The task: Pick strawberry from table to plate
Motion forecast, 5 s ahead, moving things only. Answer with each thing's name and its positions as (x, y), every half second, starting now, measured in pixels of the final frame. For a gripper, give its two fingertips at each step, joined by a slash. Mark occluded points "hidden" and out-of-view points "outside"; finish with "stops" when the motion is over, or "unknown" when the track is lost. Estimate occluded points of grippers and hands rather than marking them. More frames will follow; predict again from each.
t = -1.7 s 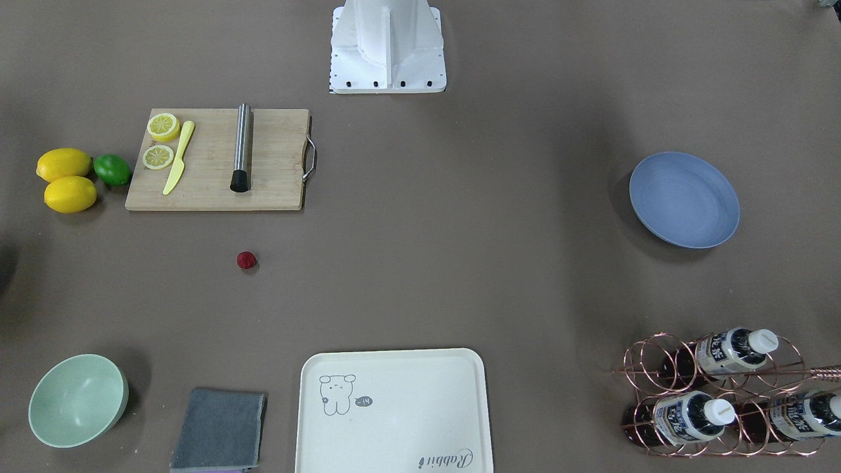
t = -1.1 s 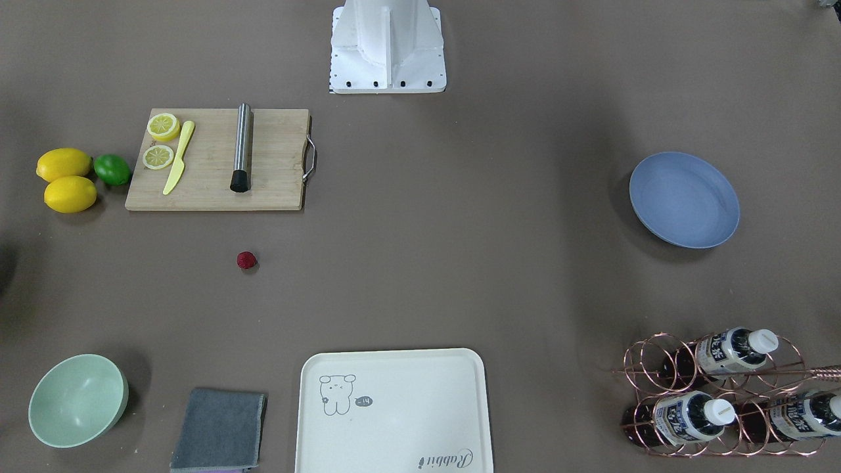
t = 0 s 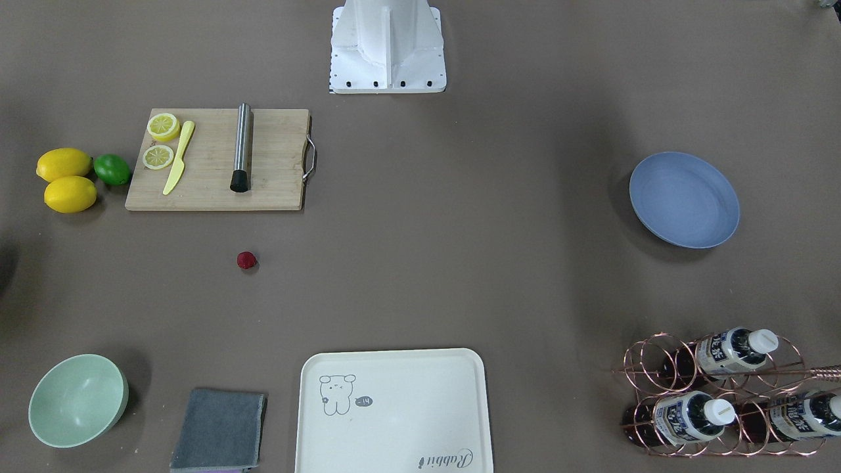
robot's left gripper: outside outside outside outside outside outside outside/(834, 214) (799, 230)/(757, 221) (761, 226)/(727, 217) (729, 223)/(727, 223) (720, 223)/(719, 223)

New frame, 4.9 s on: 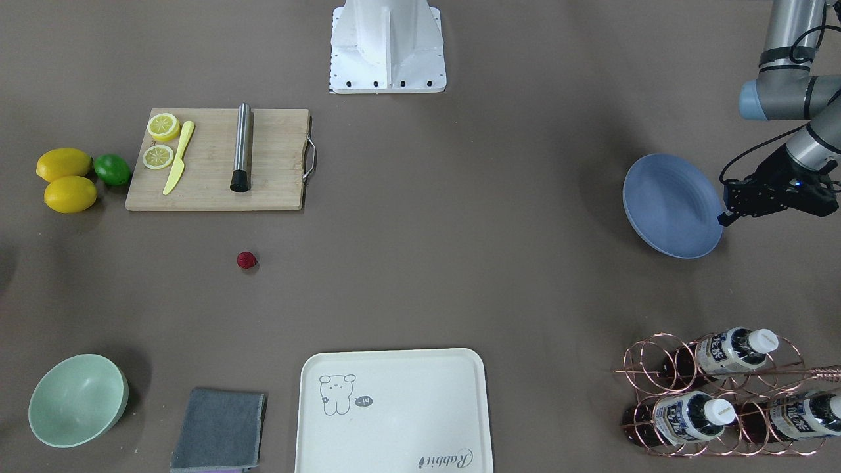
blue plate: (674, 206) (671, 206) (667, 206) (664, 206) (662, 206) (652, 207) (618, 213) (555, 208) (465, 195) (398, 186) (391, 188)
robot's left gripper: (721, 223)/(720, 223) (718, 222)/(710, 219) (729, 225)/(701, 215) (723, 226)/(703, 220) (714, 224)/(698, 218) (699, 219)/(696, 218) (674, 218)/(672, 217) (617, 220)/(615, 219) (509, 195)/(507, 195) (447, 181)/(445, 180) (440, 181)/(438, 181)
robot's right gripper: outside outside outside outside outside outside (5, 233)/outside (98, 239)/(37, 244) (186, 248)/(132, 251) (241, 242)/(191, 246) (262, 253)/(214, 257)

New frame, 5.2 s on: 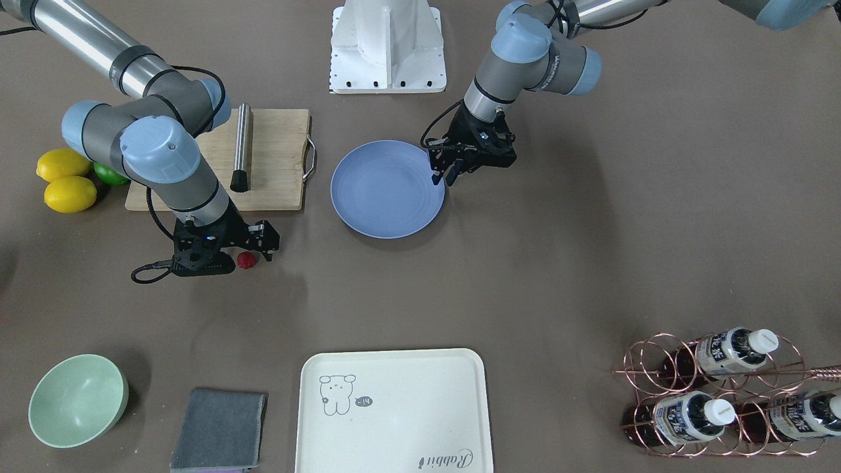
red strawberry: (246, 260) (246, 260) (247, 259) (292, 237) (336, 215) (366, 186) (373, 183) (378, 182) stops
robot's left gripper: (444, 183)/(438, 183) (466, 187)/(428, 184) (489, 203)/(448, 198) (562, 234)/(516, 227) (628, 246)/(580, 235) (670, 249)/(623, 240) (716, 248)/(668, 240) (726, 245)/(678, 237) (726, 245)/(678, 237) (743, 240)/(695, 234) outside/(814, 205)
robot's right gripper: (267, 257)/(220, 260) (267, 259)/(224, 262) (258, 259)/(241, 260) (289, 245)/(271, 246) (345, 216)/(328, 217) (374, 188)/(359, 189) (386, 178)/(370, 180) (393, 182)/(378, 183) (402, 179)/(370, 182) (376, 160)/(328, 162) (199, 183)/(139, 190)

